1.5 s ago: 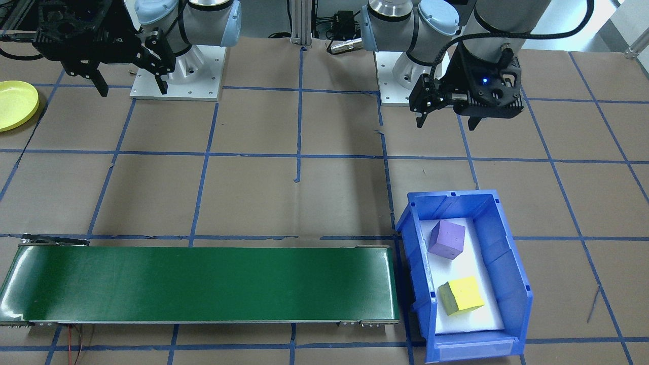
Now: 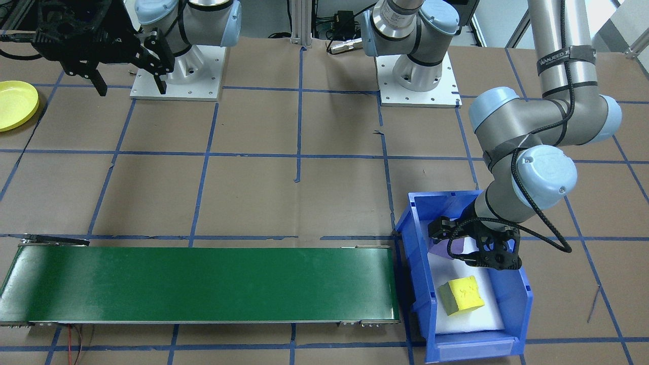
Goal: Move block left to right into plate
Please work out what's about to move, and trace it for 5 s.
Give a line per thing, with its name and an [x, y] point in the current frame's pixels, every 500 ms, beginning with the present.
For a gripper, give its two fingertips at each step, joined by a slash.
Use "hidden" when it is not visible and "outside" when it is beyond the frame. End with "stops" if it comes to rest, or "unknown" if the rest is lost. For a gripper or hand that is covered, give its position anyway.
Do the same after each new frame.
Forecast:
purple cube: [446, 239] [446, 239] [446, 239] [446, 239] [446, 239] [450, 245] [444, 251] [436, 257] [419, 265] [401, 273] [383, 280]
robot's left gripper: [476, 244]/[436, 241] [480, 240]/[440, 237] [481, 238]/[441, 236] [476, 235]/[437, 233] [461, 237]/[436, 236] [454, 243]/[444, 243] [480, 245]/[467, 245] [450, 249]/[435, 249] [402, 278]/[385, 277] [390, 279]/[373, 278] [396, 278]/[367, 275]

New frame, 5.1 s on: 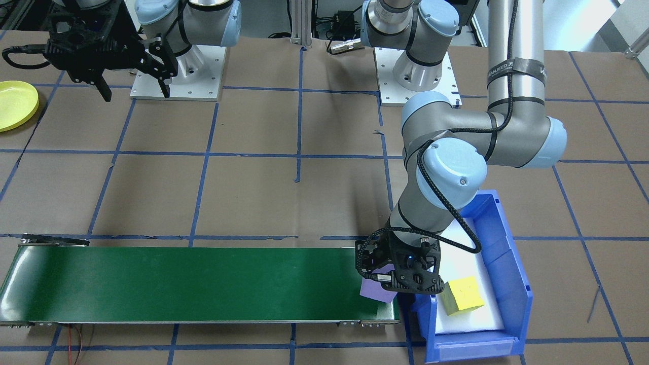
purple cube: [379, 282] [373, 280] [367, 277] [361, 275] [346, 274] [331, 273] [316, 273] [303, 273] [290, 273] [268, 273] [251, 273]
yellow cube: [461, 295] [461, 295] [461, 295] [461, 295] [461, 295] [461, 295] [461, 295] [461, 295] [461, 295] [470, 277] [433, 263]
robot's left gripper: [397, 278]/[366, 275] [399, 276]/[366, 273] [392, 271]/[361, 267] [392, 266]/[349, 260] [410, 267]/[364, 263] [485, 285]/[439, 289] [501, 298]/[460, 308] [489, 300]/[455, 310] [470, 303]/[460, 305] [479, 287]/[467, 289] [452, 254]/[439, 255]
robot's right gripper: [165, 94]/[111, 98] [165, 93]/[110, 97] [166, 92]/[111, 96] [167, 92]/[112, 96] [167, 98]/[112, 102] [180, 175]/[129, 183] [198, 236]/[150, 244] [205, 246]/[160, 253] [211, 253]/[168, 258] [217, 268]/[176, 272] [216, 280]/[175, 279]

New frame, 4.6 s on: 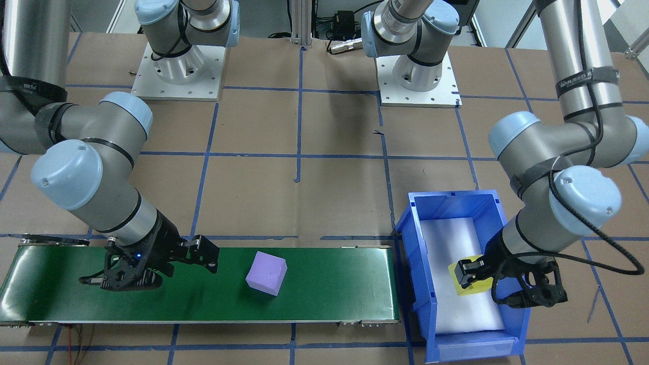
purple cube: [266, 273] [250, 273] [234, 274] [218, 274] [202, 274] [185, 274] [168, 274] hidden hidden hidden hidden
yellow cube: [471, 275] [429, 262] [387, 249] [378, 254] [377, 264] [373, 272] [362, 277] [347, 278] [332, 278] [315, 278] [298, 279]
robot's left gripper: [479, 283]/[468, 284] [445, 252]/[433, 252] [393, 248]/[380, 246] [384, 259]/[371, 257] [385, 274]/[370, 272] [399, 278]/[357, 276] [417, 261]/[369, 260] [453, 190]/[401, 191] [468, 164]/[416, 166] [496, 148]/[445, 149] [478, 144]/[426, 142]
robot's right gripper: [217, 270]/[176, 273] [215, 281]/[175, 280] [212, 288]/[174, 282] [213, 286]/[176, 277] [214, 286]/[177, 276] [211, 284]/[184, 278] [187, 278]/[171, 276] [102, 249]/[82, 251] outside outside outside

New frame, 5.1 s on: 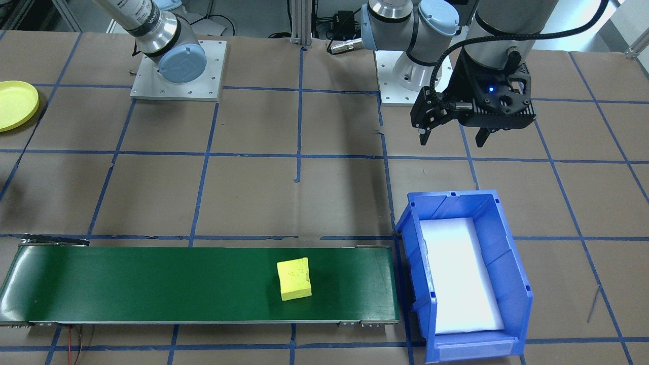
yellow cube: [294, 279] [278, 279] [260, 279] [243, 279] [226, 279] [210, 279] [193, 279] [176, 279] [163, 280] [150, 278] hidden
robot's right gripper: outside outside [61, 205]/[8, 216] [138, 229]/[89, 232] [166, 263]/[122, 265] [170, 273]/[127, 273] [170, 273]/[128, 273] [170, 273]/[128, 272] [172, 272]/[131, 272] [171, 272]/[151, 274] [119, 261]/[100, 265]

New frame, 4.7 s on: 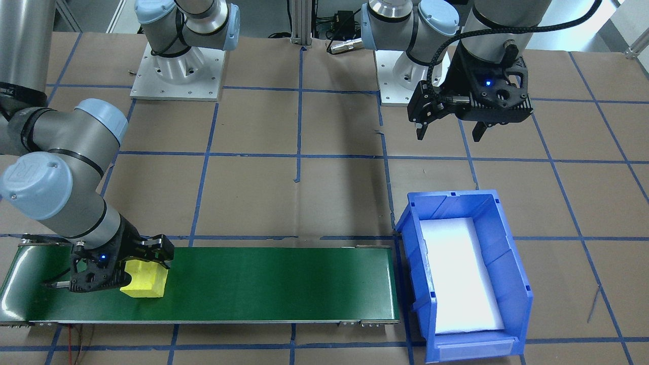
yellow cube: [145, 277] hidden hidden hidden hidden hidden [11, 96] stops
robot's right gripper: [162, 269]/[145, 272] [81, 244]/[60, 248] outside outside [2, 80]/outside outside outside [47, 125]/outside [146, 110]/[93, 107] [204, 114]/[153, 110] [204, 115]/[153, 111]

